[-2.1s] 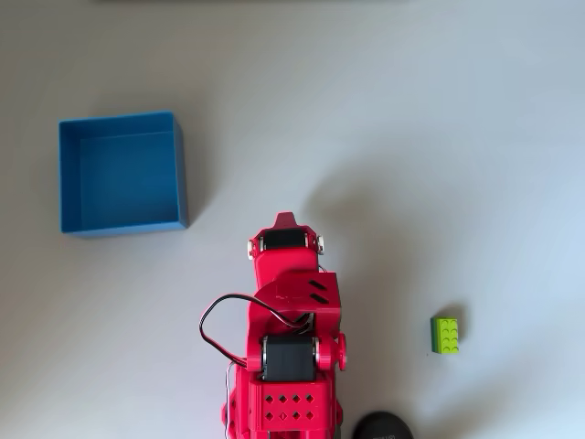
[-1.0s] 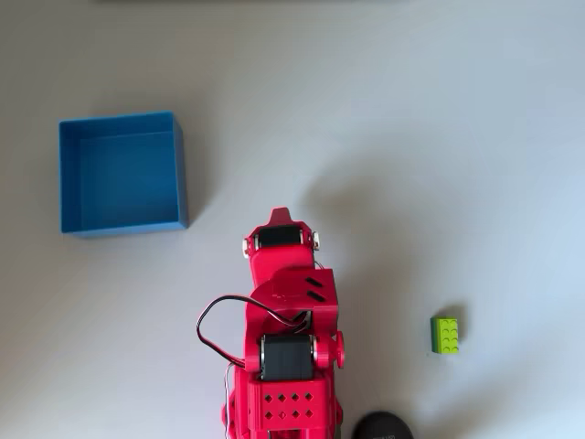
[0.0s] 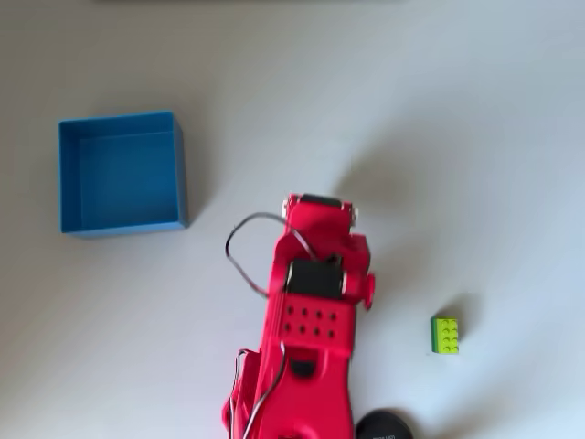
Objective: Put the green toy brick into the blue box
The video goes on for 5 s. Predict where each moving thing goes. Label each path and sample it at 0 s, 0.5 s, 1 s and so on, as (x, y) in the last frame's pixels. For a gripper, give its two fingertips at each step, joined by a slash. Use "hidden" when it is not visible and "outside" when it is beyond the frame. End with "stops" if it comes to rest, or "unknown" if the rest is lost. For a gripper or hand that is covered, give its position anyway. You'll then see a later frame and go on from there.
green toy brick: (445, 335) (445, 335) hidden hidden hidden hidden (445, 335) (425, 326) (425, 313) (387, 262) (339, 202)
red robot gripper: (321, 207)/(318, 221) (362, 164)/(346, 202) (405, 175)/(378, 226) (449, 221)/(412, 270) (474, 261)/(430, 304) (470, 294)/(423, 324) (466, 327)/(416, 344) (437, 327)/(413, 336) (437, 316)/(417, 324) (401, 262)/(387, 274) (356, 198)/(348, 215)

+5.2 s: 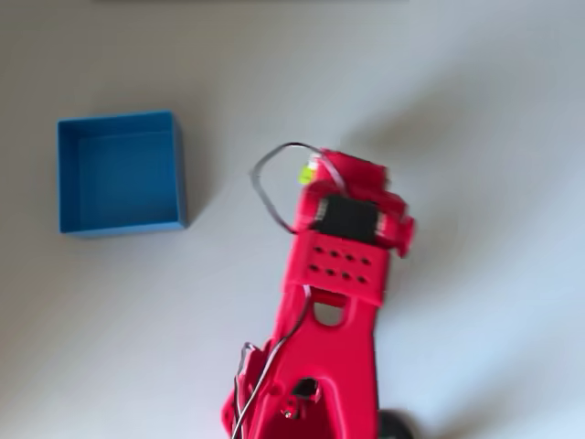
green toy brick: (320, 178) hidden hidden hidden hidden (135, 187) stops
red robot gripper: (337, 172)/(332, 191) (269, 170)/(269, 188) (201, 168)/(207, 186) (133, 166)/(144, 183) (127, 154)/(144, 183) (187, 135)/(200, 169) (266, 159)/(269, 182) (289, 190)/(289, 206) (289, 207)/(289, 220) (291, 213)/(291, 225) (293, 219)/(293, 230)

